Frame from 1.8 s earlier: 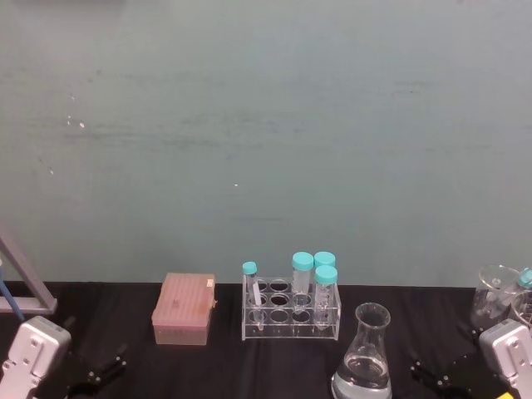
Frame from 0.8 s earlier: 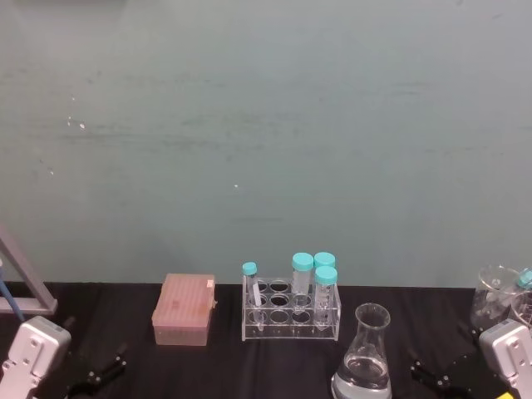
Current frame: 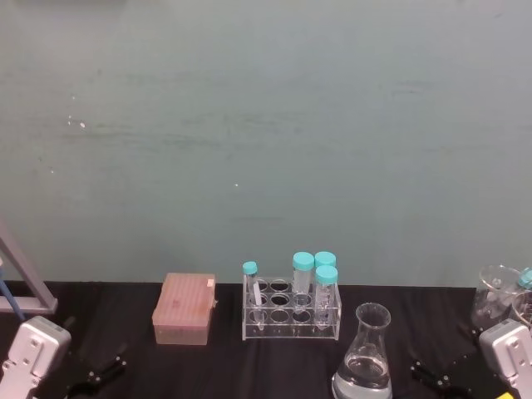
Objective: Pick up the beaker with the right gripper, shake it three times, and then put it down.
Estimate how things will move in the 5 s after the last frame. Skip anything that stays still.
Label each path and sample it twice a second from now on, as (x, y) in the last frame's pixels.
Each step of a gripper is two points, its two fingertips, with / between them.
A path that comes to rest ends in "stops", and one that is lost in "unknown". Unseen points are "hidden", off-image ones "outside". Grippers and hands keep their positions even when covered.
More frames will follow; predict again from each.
robot's right gripper: (413, 354)/(459, 327) (416, 347)/(462, 321) (429, 286)/(481, 266) (385, 318)/(427, 288) (375, 340)/(415, 310) (369, 357)/(407, 327) (358, 353)/(396, 322) (349, 351)/(387, 319) (344, 348)/(383, 317) (339, 345)/(377, 314) (341, 343)/(375, 316)

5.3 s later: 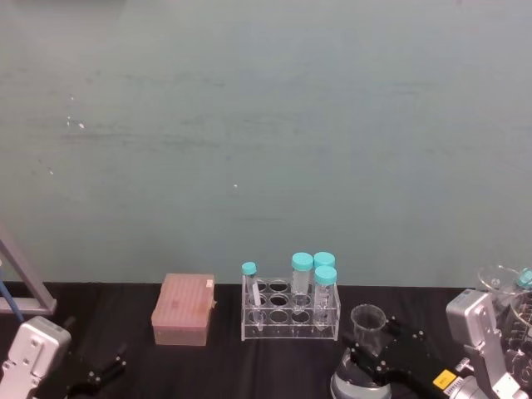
glass conical flask with clear liquid: (362, 360) (362, 360) (363, 350) (349, 337) (340, 331) (351, 327) (370, 320) (384, 312) (388, 311) (368, 340) (365, 346)
robot's right gripper: (347, 338)/(369, 320) (350, 336)/(367, 322) (353, 321)/(371, 307) (348, 301)/(364, 293) (362, 280)/(371, 288) (366, 285)/(373, 296) (358, 288)/(376, 276) (365, 305)/(377, 281) (360, 307)/(374, 283) (354, 310)/(371, 294) (354, 315)/(371, 300)

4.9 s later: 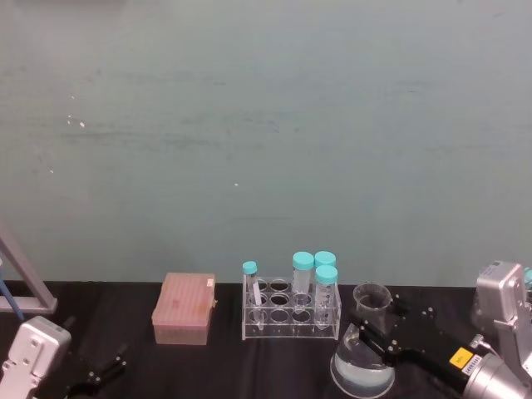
glass conical flask with clear liquid: (365, 346) (365, 346) (365, 346) (356, 348) (349, 340) (368, 334) (403, 317) (407, 313) (372, 345) stops
robot's right gripper: (354, 315)/(371, 300) (354, 315)/(371, 300) (354, 314)/(371, 299) (356, 309)/(372, 300) (372, 287)/(380, 295) (377, 289)/(388, 292) (378, 309)/(391, 285) (379, 316)/(389, 291) (364, 309)/(381, 296) stops

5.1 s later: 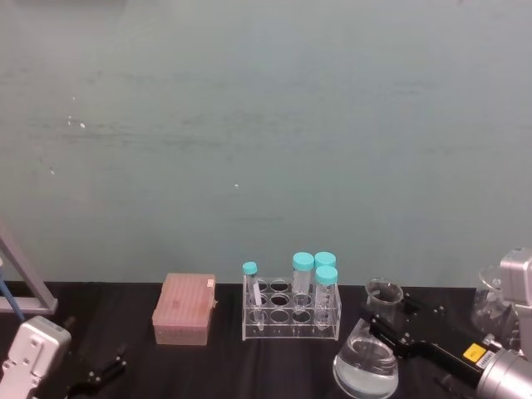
glass conical flask with clear liquid: (371, 346) (357, 345) (352, 325) (380, 330) (404, 317) (384, 338) (368, 351) (368, 348) (372, 347) (379, 346) (387, 334)
robot's right gripper: (364, 310)/(380, 297) (368, 296)/(380, 294) (381, 272)/(383, 285) (381, 292)/(398, 280) (378, 313)/(391, 288) (368, 319)/(385, 300) (365, 316)/(380, 306) (364, 313)/(380, 301) (364, 313)/(381, 301) (372, 311)/(389, 300) (388, 291)/(405, 282)

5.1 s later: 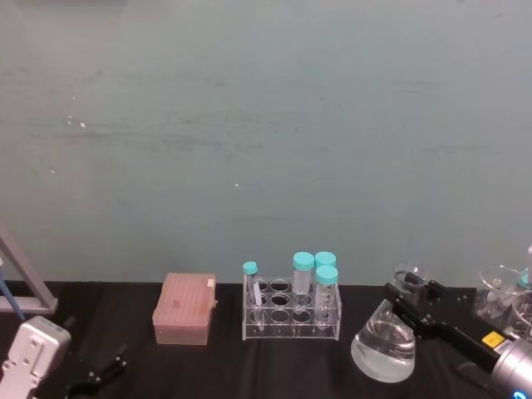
glass conical flask with clear liquid: (389, 331) (380, 339) (368, 349) (361, 354) (360, 356) (359, 358) (357, 360) stops
robot's right gripper: (388, 291)/(405, 282) (380, 299)/(397, 292) (364, 312)/(380, 303) (356, 321)/(372, 312) (356, 325)/(372, 315) (354, 325)/(370, 315) (350, 328)/(366, 318) stops

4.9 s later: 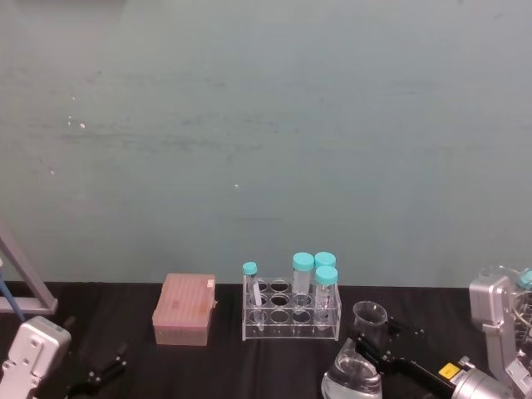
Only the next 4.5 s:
robot's right gripper: (351, 330)/(367, 320) (350, 332)/(366, 321) (350, 333)/(366, 323) (342, 339)/(374, 318) (341, 339)/(376, 317) (340, 342)/(374, 318) (344, 325)/(378, 301) (377, 281)/(418, 262) (419, 290)/(466, 279) (431, 307)/(479, 301)

